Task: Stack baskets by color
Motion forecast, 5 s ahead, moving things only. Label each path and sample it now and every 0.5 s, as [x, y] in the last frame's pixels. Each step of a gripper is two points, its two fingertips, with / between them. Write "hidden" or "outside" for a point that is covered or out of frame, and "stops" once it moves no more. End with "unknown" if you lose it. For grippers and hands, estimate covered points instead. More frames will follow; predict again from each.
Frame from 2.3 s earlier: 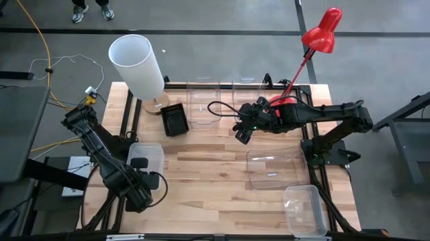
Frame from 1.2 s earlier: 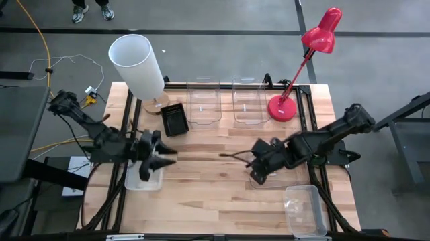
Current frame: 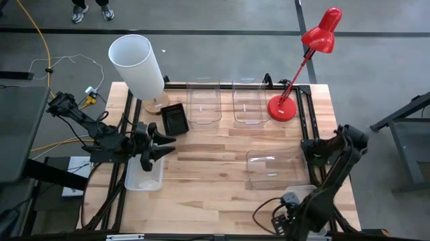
frosted white plastic basket: [304, 211] [305, 211] [304, 211] [284, 209] [243, 171] [216, 128] [212, 127] [211, 128] [206, 132] [183, 146] [160, 159]
robot's left gripper: [176, 141]/[175, 148] [176, 143]/[175, 151] [176, 143]/[175, 151] [176, 143]/[175, 151] [175, 143]/[174, 151] [176, 137]/[175, 145] [188, 127]/[193, 130] [192, 126]/[196, 129] [193, 130]/[193, 130] [188, 126]/[188, 126] [170, 130]/[170, 130]
robot's right gripper: [285, 224]/[296, 220] [283, 227]/[294, 224] [284, 228]/[288, 227] outside [251, 183]/[251, 183] [231, 147]/[231, 147] [225, 147]/[225, 147] [223, 148]/[223, 148] [219, 152]/[219, 149] [221, 152]/[223, 138] [242, 137]/[247, 123]

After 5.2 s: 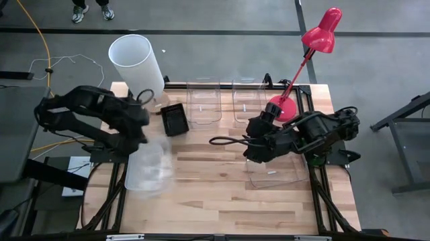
frosted white plastic basket: [144, 167] [144, 167] [144, 167] [144, 167] [144, 167] [144, 168] [144, 170] [146, 173] [152, 171] [157, 165] [161, 160]
frosted white plastic basket: [150, 165] [148, 166] [145, 167] [144, 168] [143, 169] [143, 170] [141, 174] [145, 176] [152, 173] [157, 166] [161, 160]
robot's left gripper: [148, 142]/[148, 142] [143, 146]/[143, 146] [143, 146]/[143, 146] [143, 137]/[143, 137] [139, 145]/[139, 145] [138, 146]/[138, 146] [140, 151]/[140, 151] [148, 154]/[148, 154] [155, 153]/[155, 153] [157, 145]/[156, 151] [161, 131]/[161, 141]

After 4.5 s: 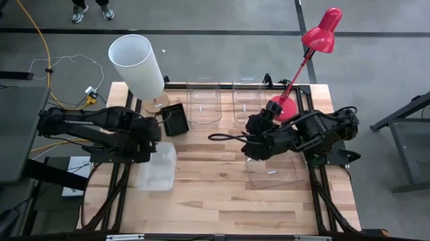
robot's left gripper: [157, 145]/[156, 151] [161, 131]/[161, 141] [165, 123]/[165, 123] [168, 130]/[168, 130] [171, 130]/[171, 130] [173, 133]/[173, 133] [172, 131]/[172, 131] [177, 128]/[177, 128] [178, 128]/[178, 128] [178, 126]/[178, 126] [179, 121]/[179, 121]
robot's right gripper: [242, 132]/[249, 118] [242, 132]/[249, 118] [242, 132]/[249, 118] [242, 130]/[249, 117] [242, 129]/[249, 116] [242, 129]/[249, 116] [242, 130]/[249, 116] [243, 138]/[248, 124] [272, 144]/[277, 133] [276, 151]/[279, 140] [275, 155]/[274, 145]

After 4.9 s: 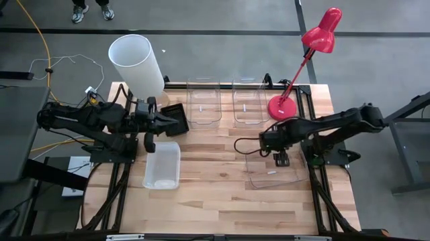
clear plastic bin: [276, 166] [276, 166] [274, 168] [262, 157] [243, 112] [250, 94] [252, 91] [252, 93] [252, 97] [251, 99] [250, 101]
robot's right gripper: [275, 156]/[274, 145] [271, 157]/[269, 147] [272, 155]/[272, 155] [257, 155]/[257, 155] [251, 96]/[251, 96] [262, 83]/[262, 83] [268, 91]/[268, 91] [267, 97]/[267, 97] [266, 100]/[266, 100] [266, 100]/[266, 100] [261, 99]/[269, 99]

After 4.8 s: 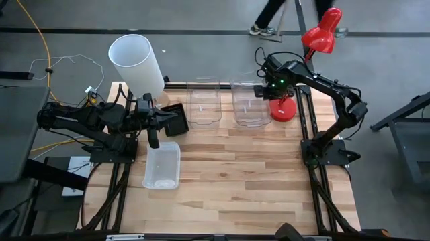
clear plastic bin: [204, 103] [204, 103] [204, 103] [204, 103] [204, 103] [204, 103] [204, 103] [207, 103] [210, 102] [211, 100] [212, 98]
robot's left gripper: [178, 115]/[178, 115] [178, 115]/[178, 115] [178, 115]/[178, 115] [186, 105]/[187, 106] [192, 99]/[199, 105] [189, 103]/[197, 105] [185, 103]/[193, 104] [191, 106]/[194, 106] [194, 103]/[194, 103] [194, 94]/[194, 94] [195, 97]/[195, 97]
robot's right gripper: [264, 100]/[268, 100] [265, 98]/[273, 96] [260, 113]/[267, 109] [258, 111]/[261, 107] [260, 112]/[263, 108] [257, 112]/[261, 109] [256, 113]/[260, 109] [256, 113]/[260, 109] [256, 113]/[260, 109] [254, 106]/[257, 103] [235, 104]/[242, 103]

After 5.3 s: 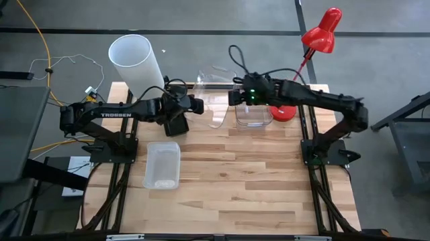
clear plastic bin: [212, 97] [213, 96] [218, 93] [225, 91] [235, 88] [248, 94] [257, 97] [257, 97] [257, 97] [257, 99] [256, 104]
robot's left gripper: [193, 95]/[193, 95] [193, 94]/[193, 94] [200, 91]/[202, 92] [207, 90]/[211, 92] [190, 72]/[193, 76] [176, 66]/[177, 71] [180, 68]/[181, 73] stops
robot's right gripper: [230, 96]/[239, 96] [226, 98]/[234, 97] [234, 95]/[234, 95] [237, 89]/[237, 89] [246, 76]/[246, 76] [275, 83]/[275, 83] [269, 83]/[269, 83] [268, 87]/[268, 87] [272, 86]/[272, 86] [270, 95]/[270, 95] [268, 96]/[270, 96]

